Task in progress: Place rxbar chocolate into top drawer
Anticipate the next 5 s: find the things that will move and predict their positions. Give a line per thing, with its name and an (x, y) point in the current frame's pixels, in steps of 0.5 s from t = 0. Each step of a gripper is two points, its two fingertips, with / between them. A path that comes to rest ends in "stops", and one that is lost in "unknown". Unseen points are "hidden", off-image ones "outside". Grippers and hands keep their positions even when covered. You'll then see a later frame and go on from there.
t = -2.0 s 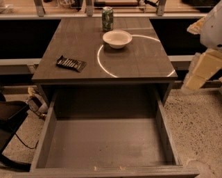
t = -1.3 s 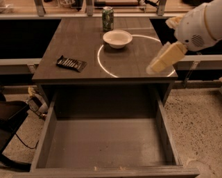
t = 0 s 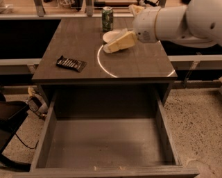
robot gripper: (105, 50)/(130, 7) (89, 56)/(110, 16) (78, 66)/(96, 30) (71, 71)/(89, 39) (66, 74)/(84, 44) (63, 76)/(82, 46) (62, 76)/(80, 48) (61, 75)/(74, 53) (61, 73)/(71, 57) (61, 71)/(68, 60) (61, 71)/(67, 60)

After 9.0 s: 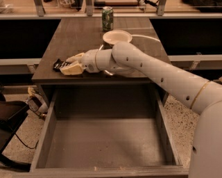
black rxbar chocolate bar: (68, 66) (68, 66) (68, 66) (69, 63) (71, 48) (75, 34) (88, 33) (100, 41) (108, 62) (116, 84) (123, 107)
robot gripper: (61, 71)/(67, 60) (61, 71)/(67, 60) (61, 71)/(67, 60) (63, 68)/(68, 57) (64, 52)/(70, 42) (68, 38)/(73, 27) (81, 38)/(86, 26) (92, 45)/(98, 33) (101, 67)/(106, 54) (109, 90)/(113, 77) (117, 114)/(121, 101)

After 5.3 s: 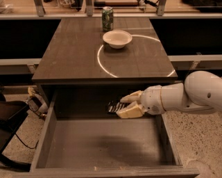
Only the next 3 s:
black rxbar chocolate bar: (123, 107) (112, 114) (101, 121) (93, 128) (89, 132) stops
robot gripper: (117, 114)/(121, 101) (106, 120)/(109, 107) (96, 127)/(98, 113) (88, 134)/(90, 120) (84, 137)/(87, 124) (84, 136)/(87, 122) (84, 135)/(87, 121)

